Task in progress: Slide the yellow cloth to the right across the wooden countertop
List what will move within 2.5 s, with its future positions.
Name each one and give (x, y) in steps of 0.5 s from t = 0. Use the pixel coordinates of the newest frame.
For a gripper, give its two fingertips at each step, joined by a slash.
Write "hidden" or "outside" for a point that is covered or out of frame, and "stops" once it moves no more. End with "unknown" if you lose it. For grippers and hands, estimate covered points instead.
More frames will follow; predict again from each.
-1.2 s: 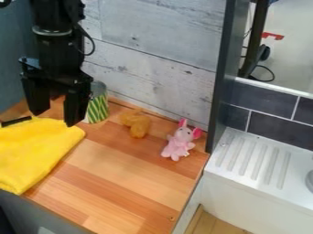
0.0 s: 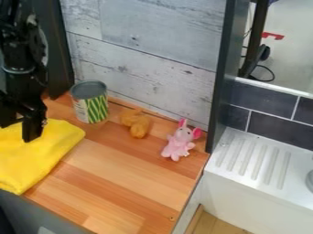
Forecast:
yellow cloth: (23, 150) (24, 150) (35, 155) (68, 170) (95, 178) (109, 182)
black robot gripper: (6, 126)/(31, 141) (12, 139)/(33, 153) (28, 151)/(46, 165) (66, 163)/(84, 179) (94, 170)/(114, 188) (108, 174)/(130, 194)

